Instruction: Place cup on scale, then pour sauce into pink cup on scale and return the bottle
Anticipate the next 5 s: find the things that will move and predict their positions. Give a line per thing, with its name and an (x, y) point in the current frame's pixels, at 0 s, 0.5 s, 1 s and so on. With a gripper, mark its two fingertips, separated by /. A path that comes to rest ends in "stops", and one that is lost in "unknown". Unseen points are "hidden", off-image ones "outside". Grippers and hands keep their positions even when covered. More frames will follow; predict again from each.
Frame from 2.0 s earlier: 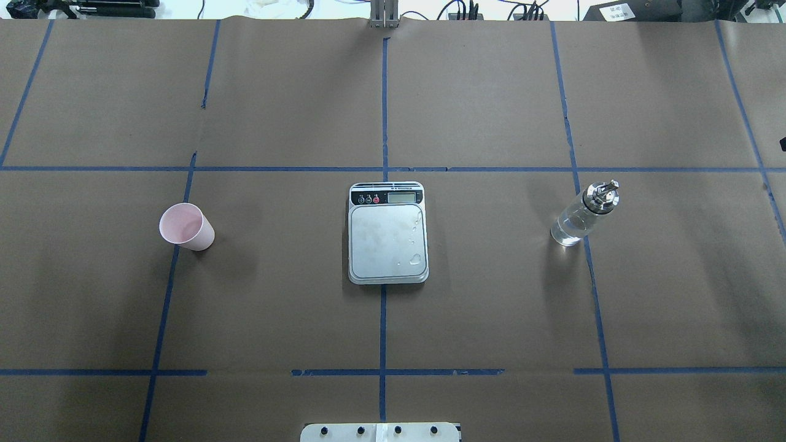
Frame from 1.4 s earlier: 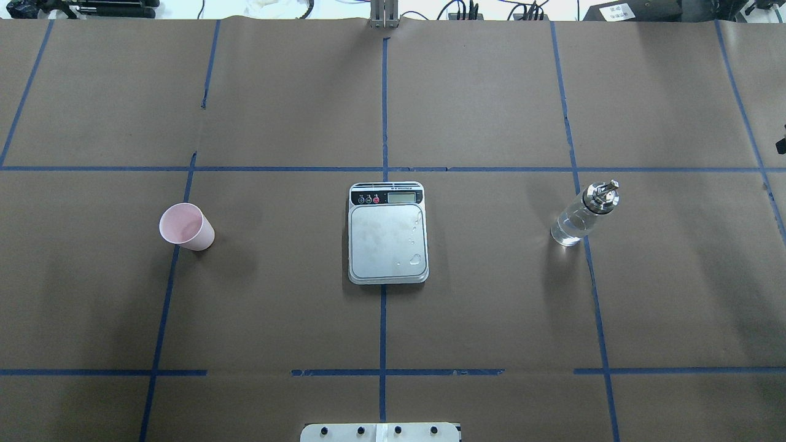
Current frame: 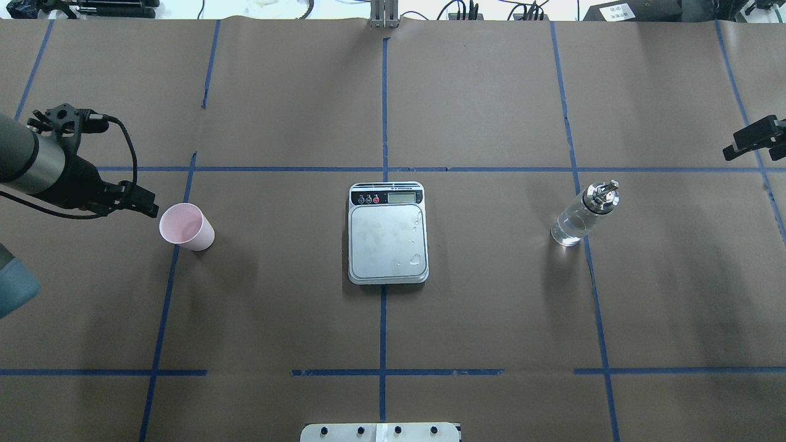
pink cup: (187, 227) (187, 227) (189, 227) (215, 215) (338, 221) (372, 225) (384, 228) stops
robot's left gripper: (112, 220)/(156, 222) (138, 235)/(182, 237) (156, 236)/(190, 238) (198, 229)/(200, 229) (320, 235)/(322, 235) (380, 238)/(382, 237) (371, 244)/(373, 243) (361, 242)/(382, 239) (323, 228)/(377, 221) (275, 201)/(330, 191) (258, 184)/(313, 174)
robot's right gripper: (727, 156)/(770, 156) (729, 160)/(772, 160) (730, 161)/(773, 161) (730, 161)/(773, 161) (730, 162)/(773, 162) (729, 163)/(772, 163) (729, 163)/(772, 163) (729, 163)/(771, 163) (720, 166)/(762, 165) (670, 209)/(712, 205) (583, 261)/(628, 254)

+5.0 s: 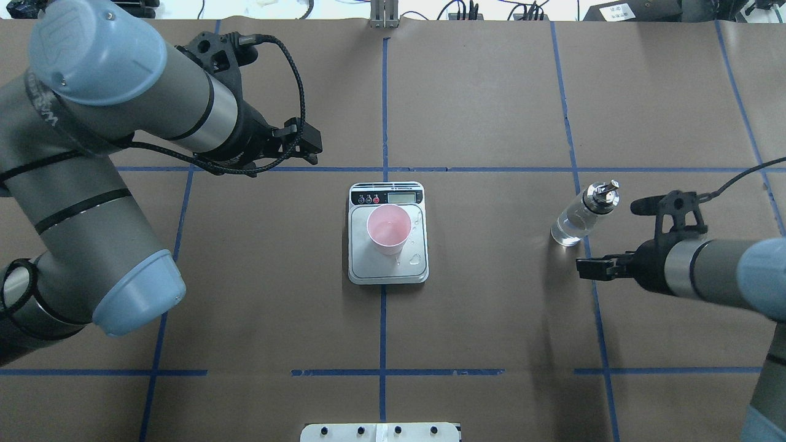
clear glass bottle with metal spout: (583, 215) (583, 215) (583, 215) (583, 215) (583, 215) (583, 215) (583, 215) (583, 215) (583, 215) (582, 214) (555, 204)
robot's left gripper: (257, 184)/(312, 173) (241, 172)/(295, 163) (141, 140)/(194, 153) (25, 108)/(77, 136) outside/(17, 125) outside/(8, 122) stops
robot's right gripper: (580, 262)/(626, 256) (564, 252)/(612, 251) (557, 237)/(605, 237) (556, 236)/(603, 238) (560, 237)/(607, 240) (559, 236)/(606, 239) (558, 225)/(604, 229) (562, 214)/(609, 218) (558, 214)/(604, 218) (557, 213)/(599, 217) (538, 203)/(571, 204)

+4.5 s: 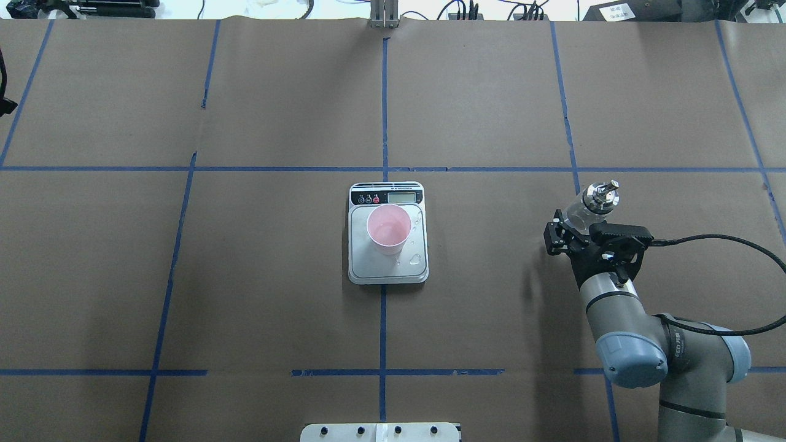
clear glass bottle with metal spout: (583, 215) (557, 205) (531, 195) (486, 185) (468, 186) (470, 195) (472, 201) (466, 201) (466, 196) (467, 188) (467, 182)
robot's right gripper: (557, 213)/(599, 217) (540, 204)/(573, 205) (513, 198)/(548, 193) (473, 194)/(508, 185) (462, 198)/(493, 183) (471, 205)/(497, 186) (480, 210)/(498, 187) (473, 208)/(483, 184) (479, 195)/(480, 171) (482, 187)/(478, 164) (483, 180)/(475, 157)

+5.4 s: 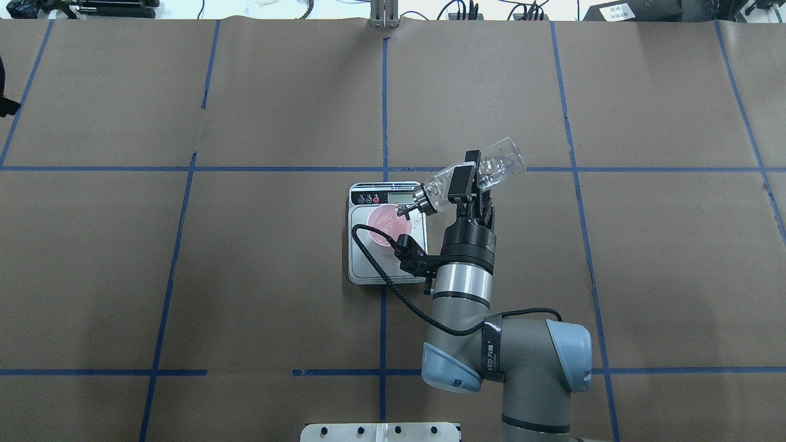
clear glass bottle with metal spout: (468, 178) (470, 176) (481, 178) (482, 186) (483, 193) (511, 200) (567, 210) (592, 214) (593, 217) stops
robot's right gripper: (485, 175)/(474, 153) (484, 173)/(474, 151) (494, 178)/(493, 155) (494, 186)/(507, 165) (478, 198)/(507, 183) (490, 199)/(526, 195) (550, 210)/(584, 209) (565, 214)/(597, 215) (568, 217)/(601, 218) (568, 218)/(600, 219) (565, 220)/(609, 223)

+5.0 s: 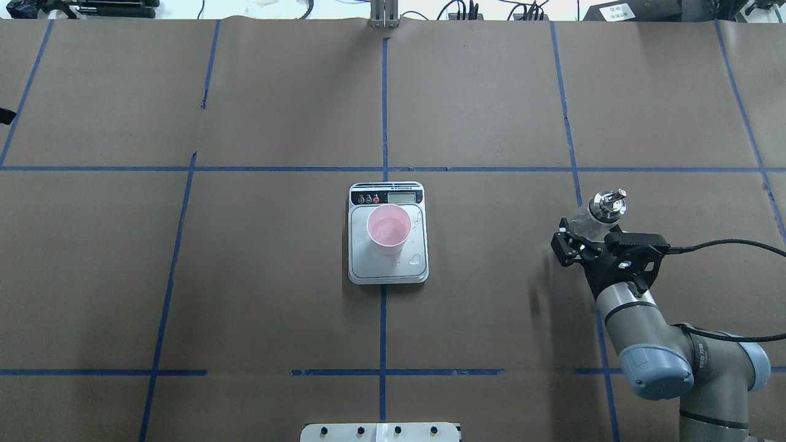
robot's left gripper: outside/(9, 131) outside/(11, 129) outside/(12, 128) outside/(12, 128) outside/(12, 129) outside/(10, 132) outside/(9, 145) outside outside outside outside
robot's right gripper: (565, 221)/(609, 223) (563, 233)/(609, 235) (576, 268)/(622, 266) (626, 287)/(671, 283) (651, 275)/(695, 271) (655, 205)/(700, 201) (656, 114)/(703, 103) (753, 114)/outside outside outside outside

